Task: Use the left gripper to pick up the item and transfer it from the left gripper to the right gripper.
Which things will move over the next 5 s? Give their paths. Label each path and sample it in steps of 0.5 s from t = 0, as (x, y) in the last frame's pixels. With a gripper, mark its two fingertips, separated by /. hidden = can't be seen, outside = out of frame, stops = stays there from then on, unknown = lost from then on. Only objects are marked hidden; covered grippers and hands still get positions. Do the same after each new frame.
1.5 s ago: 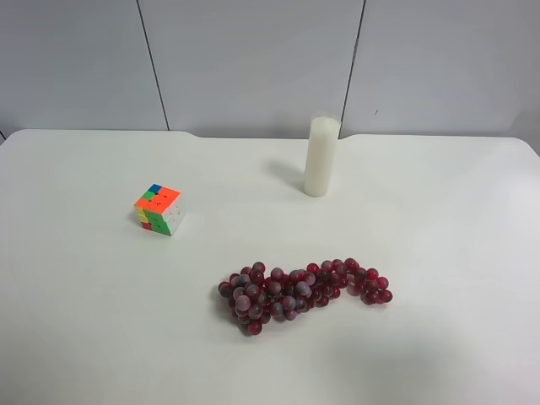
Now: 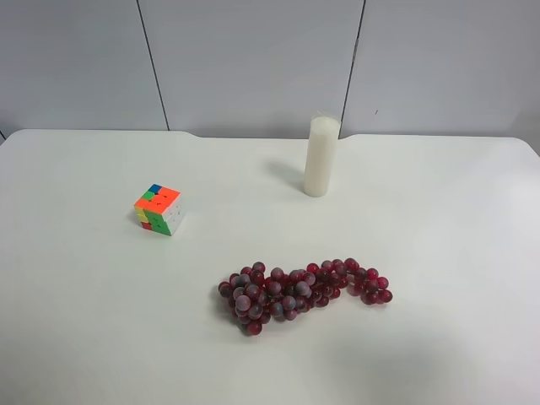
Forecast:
left gripper: outside outside outside (131, 220)/(60, 200) (158, 212)/(92, 194) (185, 205)/(124, 188) (188, 217)/(129, 199) (190, 228)/(133, 209) (186, 227)/(139, 210) (182, 225)/(147, 209) (184, 219)/(154, 201)

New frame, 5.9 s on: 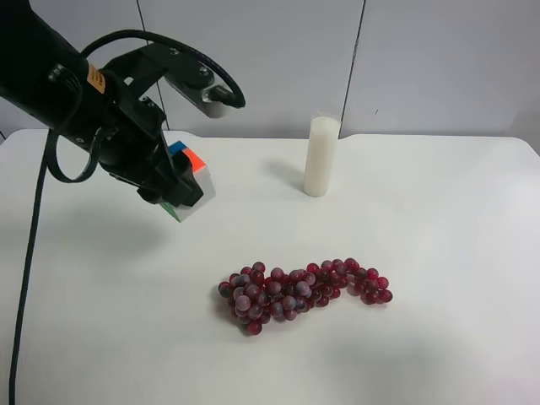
multicolored puzzle cube: (181, 181) (248, 218) (269, 212) (273, 210) (275, 209) (277, 206) (282, 199) (283, 200) stops
left gripper: (197, 201)/(165, 175) (265, 244)/(230, 193) (286, 239)/(252, 185) (290, 237)/(256, 183) (291, 236)/(258, 182) (293, 234)/(260, 179) (299, 226)/(264, 170) (300, 227)/(265, 171) (304, 231)/(268, 175) stops
right gripper: outside outside outside outside outside (458, 195)/(470, 209) (359, 162)/(390, 209) (334, 150)/(353, 209) (293, 166)/(314, 221) (293, 173)/(312, 215) (294, 181)/(311, 209)

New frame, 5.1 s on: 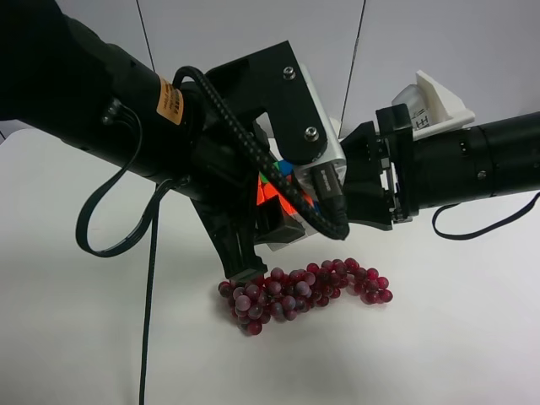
multicolored puzzle cube: (285, 203) (285, 203) (285, 203) (285, 203) (285, 203) (285, 203) (285, 203) (285, 203) (300, 224) (342, 224) (384, 216)
left gripper: (305, 233)/(268, 175) (310, 239)/(266, 168) (316, 245)/(264, 161) (270, 255)/(204, 135) (96, 271)/(62, 142) outside outside outside outside outside outside
right gripper: (294, 182)/(310, 208) (294, 183)/(310, 208) (294, 183)/(310, 208) (294, 183)/(310, 208) (294, 183)/(310, 208) (294, 183)/(310, 208) (294, 183)/(310, 208) (294, 183)/(310, 208) (304, 208)/(325, 225) (338, 211)/(364, 220) (376, 207)/(403, 209)

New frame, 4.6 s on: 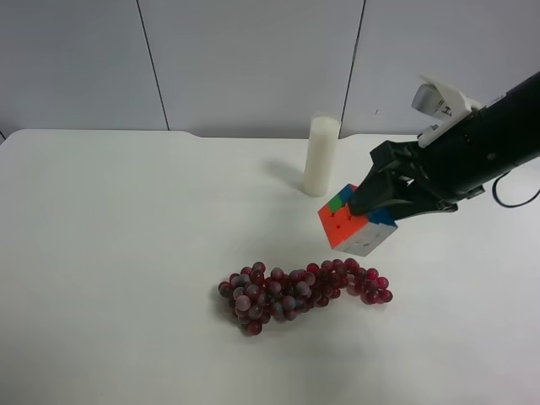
multicolored puzzle cube: (357, 220) (394, 214) (414, 214) (406, 224) (402, 228) stops
right gripper: (351, 208)/(378, 215) (385, 206)/(413, 207) (402, 207)/(434, 204) (393, 213)/(434, 209) (395, 219)/(460, 213) (455, 226)/(520, 217) (516, 224)/(538, 216) outside outside outside outside

